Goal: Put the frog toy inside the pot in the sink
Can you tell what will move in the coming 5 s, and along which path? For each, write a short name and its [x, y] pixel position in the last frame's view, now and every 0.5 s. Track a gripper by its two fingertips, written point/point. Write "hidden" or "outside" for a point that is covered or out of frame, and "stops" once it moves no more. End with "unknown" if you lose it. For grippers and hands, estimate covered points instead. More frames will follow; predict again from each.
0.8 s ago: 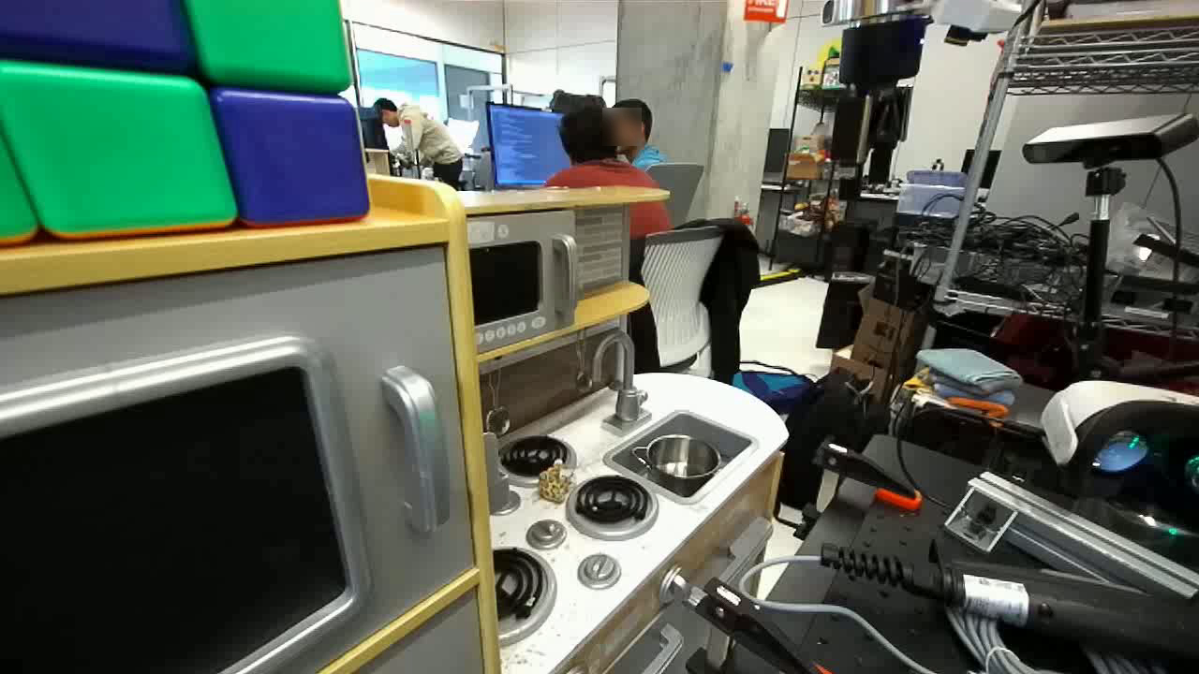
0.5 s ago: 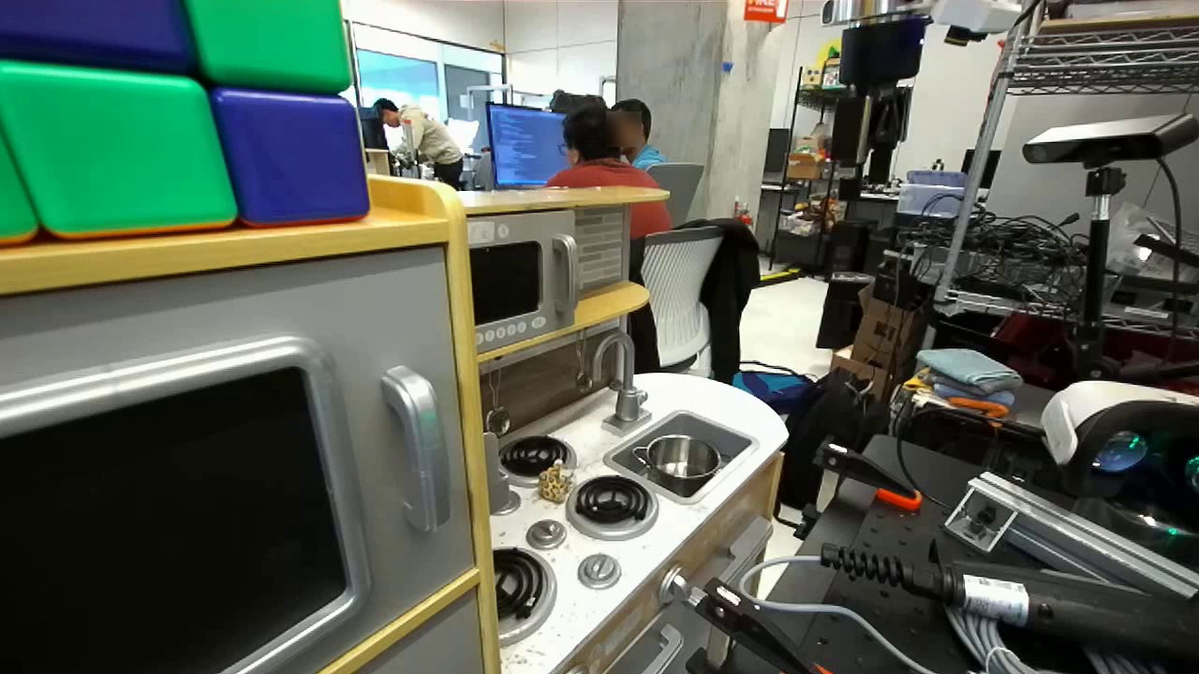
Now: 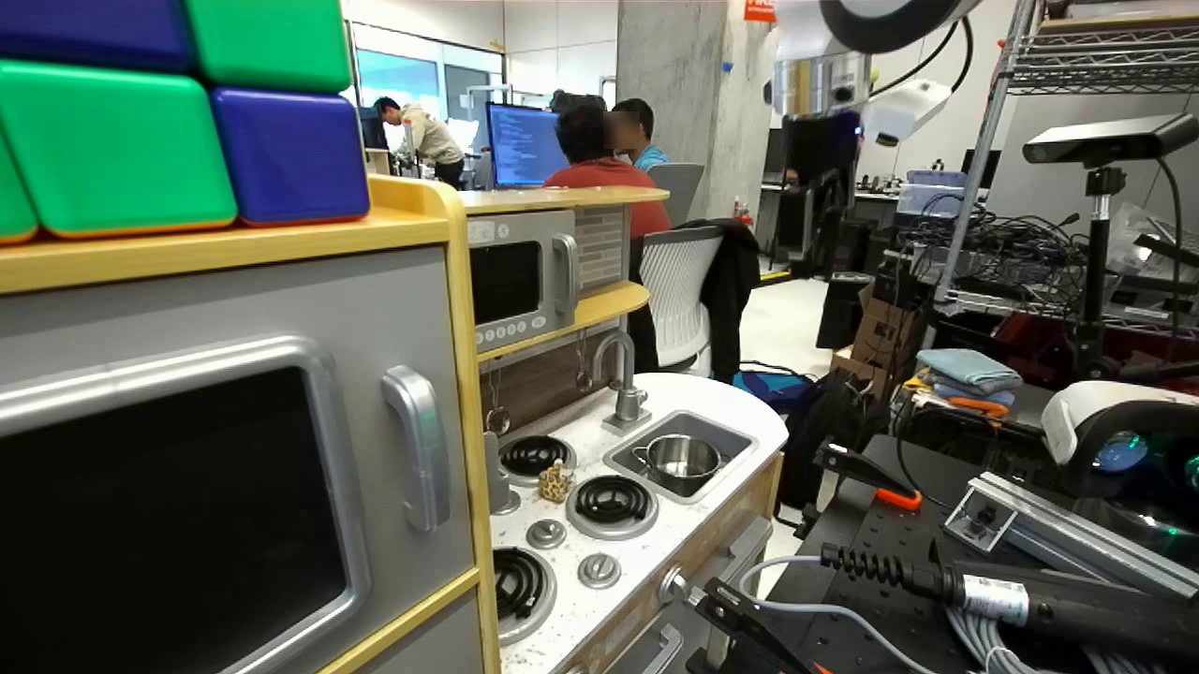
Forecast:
small spotted yellow-brown frog toy: [555, 483] [555, 483] [555, 483] [555, 483] [555, 483] [555, 483] [556, 480] [565, 458] [616, 421] [686, 390] [689, 425]
gripper: [830, 249]/[803, 277] [778, 342]/[752, 382] [768, 344]/[737, 380] [670, 388]/[631, 416] [600, 438]/[559, 469] [581, 451]/[540, 484] [578, 474]/[550, 499] [574, 480]/[567, 487] [640, 448]/[638, 449] [716, 404]/[714, 404] [718, 392]/[700, 397]

